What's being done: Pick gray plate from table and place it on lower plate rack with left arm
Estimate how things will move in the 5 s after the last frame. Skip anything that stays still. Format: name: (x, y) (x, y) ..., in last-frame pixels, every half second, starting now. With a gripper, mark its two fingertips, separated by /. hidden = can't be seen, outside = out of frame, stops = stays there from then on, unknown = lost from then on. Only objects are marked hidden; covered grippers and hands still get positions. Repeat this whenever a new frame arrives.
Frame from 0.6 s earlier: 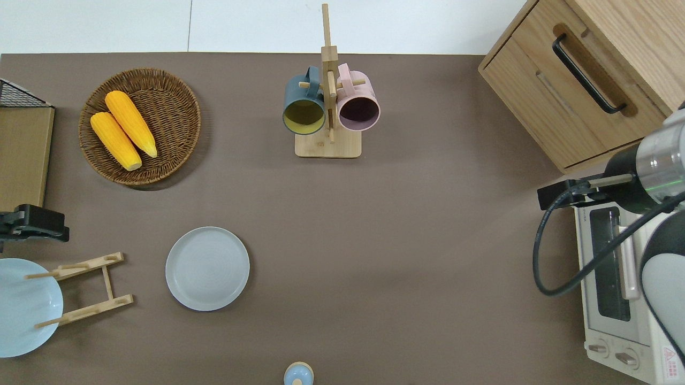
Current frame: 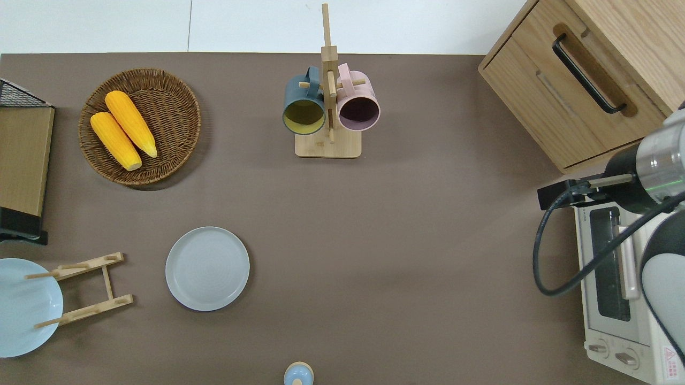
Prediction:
gray plate: (208, 268) (208, 268) (208, 268) (208, 268) (208, 268) (208, 268) (208, 268) (207, 268) (195, 268) (151, 275) (100, 281)
robot's left gripper: (43, 242)/outside (53, 245)/outside (107, 241)/(56, 254) (158, 254)/(115, 266) (172, 269)/(134, 281) (185, 275)/(149, 288) (180, 278)/(167, 284) (174, 280)/(172, 281) (162, 280)/(161, 280) (104, 286)/(104, 286) (42, 287)/(41, 287)

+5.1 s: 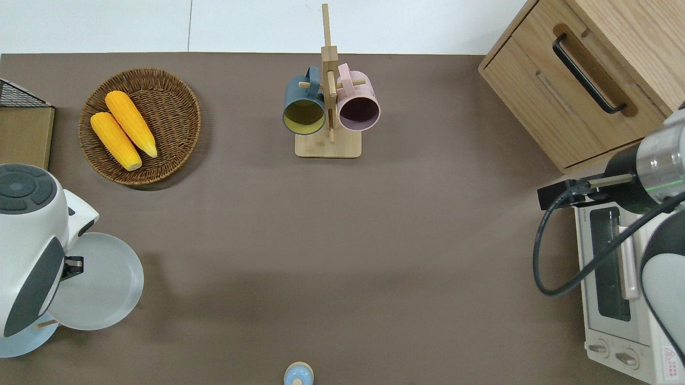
gray plate: (93, 281) (83, 285) (73, 289) (63, 295) (59, 298) (66, 294) (73, 291) stops
robot's left gripper: (38, 287)/(37, 287) (2, 287)/(2, 287) (3, 296)/(2, 296) (5, 299)/(4, 299) (3, 301)/(3, 301) (21, 302)/(21, 302) (34, 300)/(30, 301) (72, 291)/(26, 300) (99, 267)/(42, 286) (80, 254)/(20, 278) (46, 271)/outside

